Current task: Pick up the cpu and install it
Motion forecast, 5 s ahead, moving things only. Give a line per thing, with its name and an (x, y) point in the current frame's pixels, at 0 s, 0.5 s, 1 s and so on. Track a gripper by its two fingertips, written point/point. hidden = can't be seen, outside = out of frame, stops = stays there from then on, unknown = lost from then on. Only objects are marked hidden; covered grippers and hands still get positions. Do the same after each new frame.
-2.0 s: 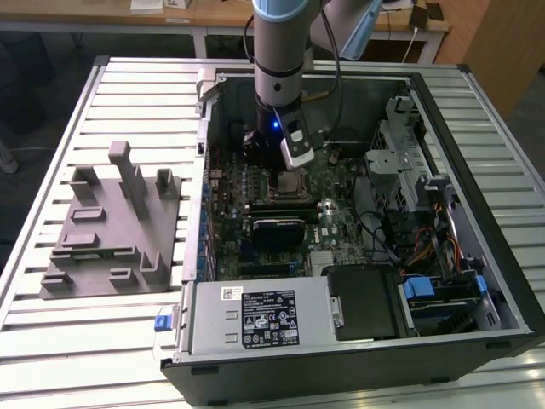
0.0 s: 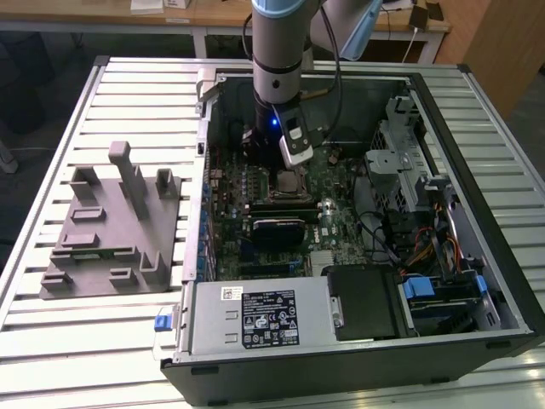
robot gripper: (271, 184)/(274, 184) (271, 184)/(274, 184) (271, 182)/(274, 182) (272, 178)/(275, 178) (272, 175)/(275, 175) (273, 174)/(277, 174) (275, 173)/(279, 173) (278, 173)/(281, 173) (280, 173)/(283, 173) (283, 173)/(286, 173) (286, 173)/(289, 173)

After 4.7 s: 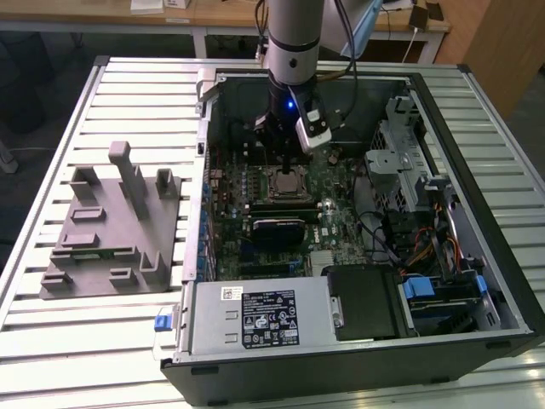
robot gripper: (284, 173)/(288, 173) (287, 174)/(290, 174) (288, 174)/(291, 174) (288, 174)/(291, 174) (286, 174)/(290, 174) (282, 174)/(286, 174) (277, 174)/(281, 174) (272, 175)/(275, 175) (271, 173)/(274, 173) (271, 170)/(274, 170) (272, 167)/(275, 167)

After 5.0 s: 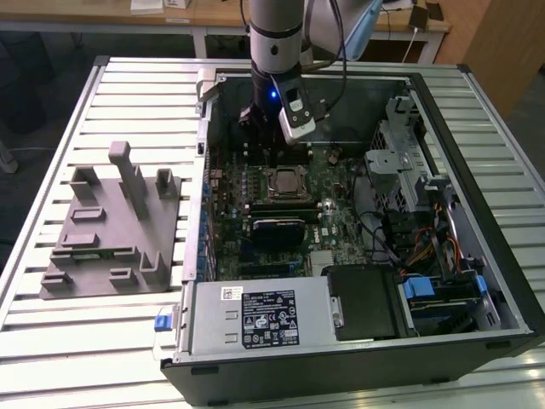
robot gripper: (272, 167)/(275, 167) (271, 166)/(274, 166) (268, 166)/(271, 166) (263, 165)/(267, 165) (260, 164)/(264, 164) (259, 163)/(262, 163) (257, 161)/(260, 161) (255, 159)/(259, 159) (255, 157)/(258, 157) stops

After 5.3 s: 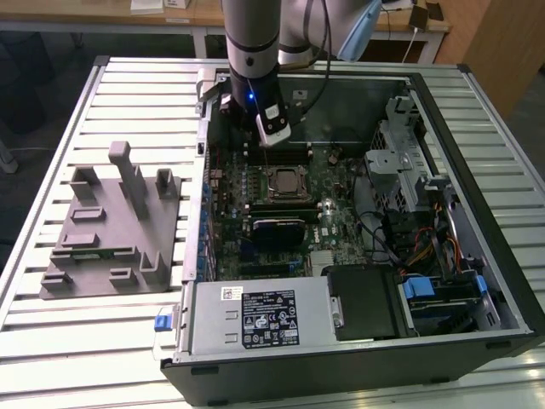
metal CPU socket lever: (266, 154) (266, 154) (267, 154) (268, 154) (268, 153) (272, 154) (276, 155) (280, 156) stops
robot gripper: (254, 153)/(257, 153) (256, 153)/(259, 153) (258, 153)/(261, 153) (260, 152)/(264, 152) (262, 152)/(266, 152) (263, 151)/(267, 151) stops

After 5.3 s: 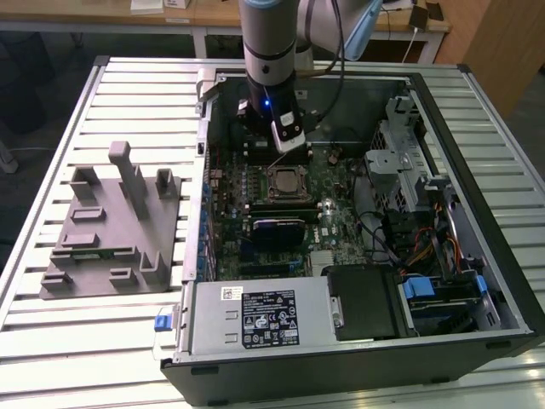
robot gripper: (267, 153)/(271, 153) (270, 153)/(273, 153) (273, 154)/(277, 154) (277, 155)/(280, 155) (280, 155)/(283, 155) (282, 155)/(286, 155) stops

